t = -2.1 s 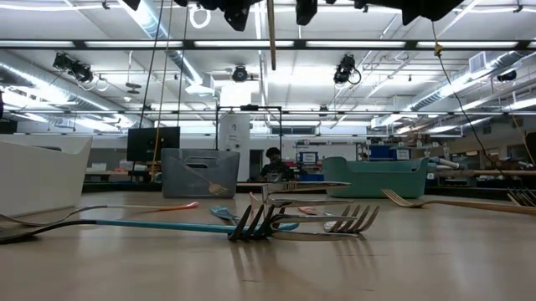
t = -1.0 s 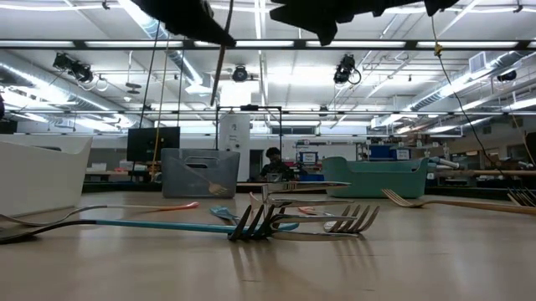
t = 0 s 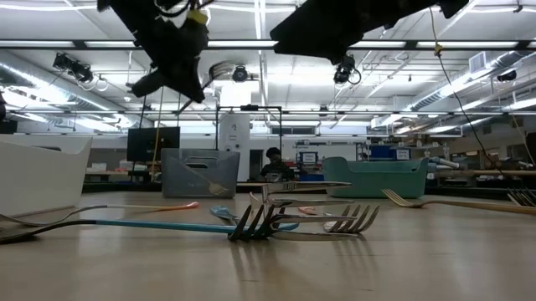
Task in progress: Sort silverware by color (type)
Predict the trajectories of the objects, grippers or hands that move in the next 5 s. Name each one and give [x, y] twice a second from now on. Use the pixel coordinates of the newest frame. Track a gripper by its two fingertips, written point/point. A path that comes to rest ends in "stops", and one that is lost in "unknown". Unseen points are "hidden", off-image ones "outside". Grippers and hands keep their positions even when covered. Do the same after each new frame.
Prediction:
wood-handled fork: [202, 87] [198, 131] [192, 154] [194, 162] [204, 174] stops
robot's left gripper: [203, 101]/[202, 102] [195, 138]/[193, 139] [190, 157]/[188, 158] [193, 161]/[189, 162] [200, 150]/[188, 157] [207, 115]/[198, 124] [217, 86]/[210, 98] [204, 92]/[191, 99] [187, 97]/[170, 97] [187, 96]/[170, 95] [186, 113]/[169, 114]
robot's right gripper: [273, 36]/[275, 49] [271, 33]/[273, 47] [271, 31]/[273, 46] [270, 30]/[272, 45] [275, 41]/[277, 55] [288, 68]/[289, 80] [289, 71]/[290, 82] [289, 71]/[290, 82] [303, 108]/[307, 113] [315, 129]/[319, 132] [331, 137]/[336, 139]

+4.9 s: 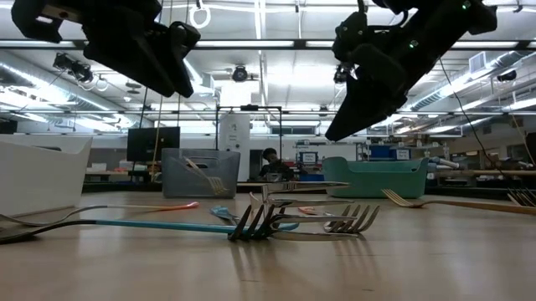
wood-handled fork: [462, 204] [462, 204] [462, 204] [462, 204] [462, 204] [462, 204] [466, 204] [445, 203] [407, 177] [343, 118] [298, 62]
dark metal fork: [526, 199] [526, 199] [526, 199] [526, 199] [526, 199] [526, 199] [526, 199] [531, 207] [523, 209] [516, 208] [516, 208]
robot's left gripper: [190, 97]/[173, 97] [185, 130]/[169, 134] [202, 128]/[190, 131] [213, 119]/[205, 122] [214, 118]/[206, 120] [214, 118]/[206, 120] [215, 118]/[207, 120] [214, 118]/[207, 120] [211, 119]/[201, 120] [236, 101]/[230, 96] [259, 75]/[256, 62]
robot's right gripper: [328, 137]/[333, 139] [353, 145]/[359, 147] [392, 166]/[400, 166] [424, 183]/[431, 182] [427, 194]/[434, 193] [431, 202]/[439, 201] [429, 208]/[434, 205] [421, 207]/[422, 207] [367, 180]/[367, 180] [304, 95]/[304, 96] [272, 27]/[272, 28]

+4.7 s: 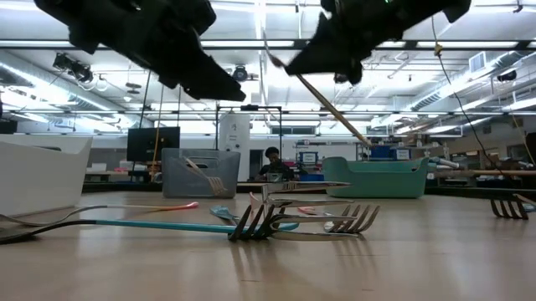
wood-handled fork: [313, 90] [288, 43] [282, 30] [281, 25] [280, 28] [279, 33] [279, 38] [271, 42] [262, 47] [254, 49] [249, 42]
robot's left gripper: [245, 97]/[240, 88] [265, 59]/[263, 45] [272, 22]/[273, 5] [284, 19]/[286, 2] [285, 14]/[286, 9] [285, 19]/[286, 17] [285, 27]/[285, 25] [278, 20]/[279, 18] [272, 46]/[273, 45] [260, 42]/[260, 40] [256, 37]/[256, 35]
robot's right gripper: [287, 69]/[287, 70] [268, 5]/[269, 7] outside outside outside outside outside outside/[277, 5] outside/[293, 5] [289, 5]/[295, 18] [291, 16]/[298, 28]

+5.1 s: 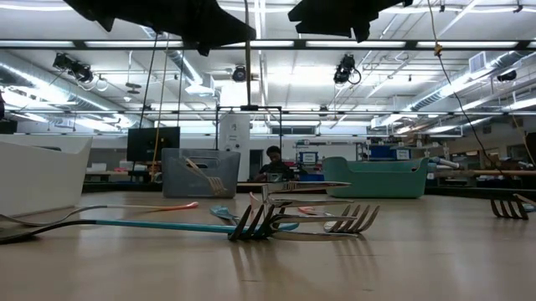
wood-handled fork: [248, 41] [242, 38] [227, 52] [213, 69] [202, 94] [191, 124] [192, 139] [193, 159] [202, 163] [210, 173] [210, 173]
robot's left gripper: [256, 36]/[256, 35] [250, 36]/[250, 34] [229, 64]/[229, 65] [217, 78]/[216, 80] [199, 104]/[197, 106] [187, 129]/[185, 131] [192, 142]/[190, 143] [190, 157]/[188, 159] [200, 158]/[195, 162] [205, 137]/[194, 147] [220, 106]/[212, 116]
robot's right gripper: [291, 18]/[298, 30] [292, 20]/[299, 32] [300, 38]/[306, 52] [303, 36]/[308, 51] [303, 33]/[308, 49] [302, 30]/[306, 46] [302, 27]/[307, 43] [306, 36]/[310, 52] stops

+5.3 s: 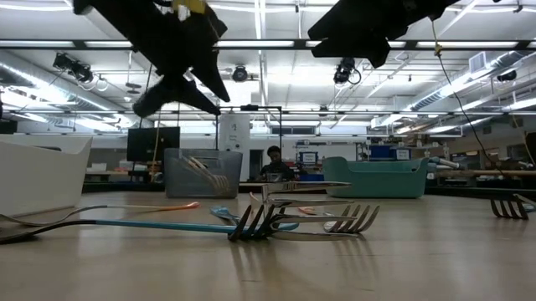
pink-handled utensil: [99, 209] [99, 209] [99, 209] [99, 209] [99, 209] [99, 209] [96, 209] [90, 209] [103, 207] [148, 176] [107, 113]
blue-handled fork: [240, 222] [240, 222] [240, 222] [240, 222] [240, 222] [240, 222] [240, 222] [240, 222] [240, 222] [247, 213] [252, 226]
silver fork with pale pink handle: [289, 210] [289, 210] [289, 210] [289, 210] [289, 210] [289, 210] [289, 210] [289, 210] [289, 210] [291, 227] [292, 221]
robot's left gripper: [229, 101]/[221, 113] [214, 114]/[206, 114] [178, 131]/[176, 121] [168, 137]/[169, 128] [146, 172]/[150, 167] [131, 184]/[134, 184] [110, 203]/[110, 206] [99, 218]/[97, 222] [109, 220]/[109, 221] [151, 180]/[151, 180] [120, 116]/[120, 116]
robot's right gripper: [311, 37]/[314, 54] [310, 39]/[314, 55] [308, 33]/[311, 49] [309, 30]/[310, 45] [323, 31]/[321, 49] [323, 20]/[320, 40] [323, 15]/[320, 36] [326, 7]/[322, 30] [326, 7]/[322, 30] [327, 4]/[322, 28] [328, 10]/[325, 26]

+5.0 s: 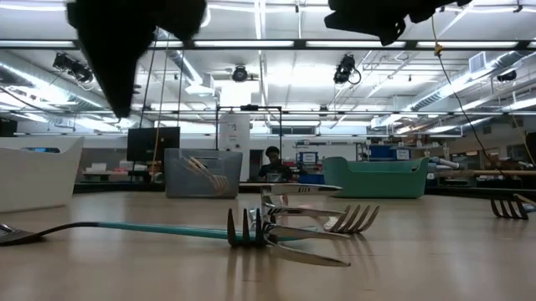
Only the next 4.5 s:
pink-handled utensil: [107, 113] [60, 76] [23, 55] [20, 69] [17, 82] [13, 105] [8, 120] [5, 131] [4, 134] [4, 142]
white plastic bin: [25, 174] [25, 174] [25, 174] [25, 174] [25, 174] [25, 174] [25, 174] [23, 174] [21, 174] [14, 173]
robot's left gripper: [120, 116]/[120, 116] [46, 83]/[45, 83] [26, 48]/[25, 48] [13, 77]/[13, 78] outside outside outside outside outside outside
robot's right gripper: [328, 10]/[325, 26] [313, 16]/[312, 30] [314, 21]/[313, 35] stops

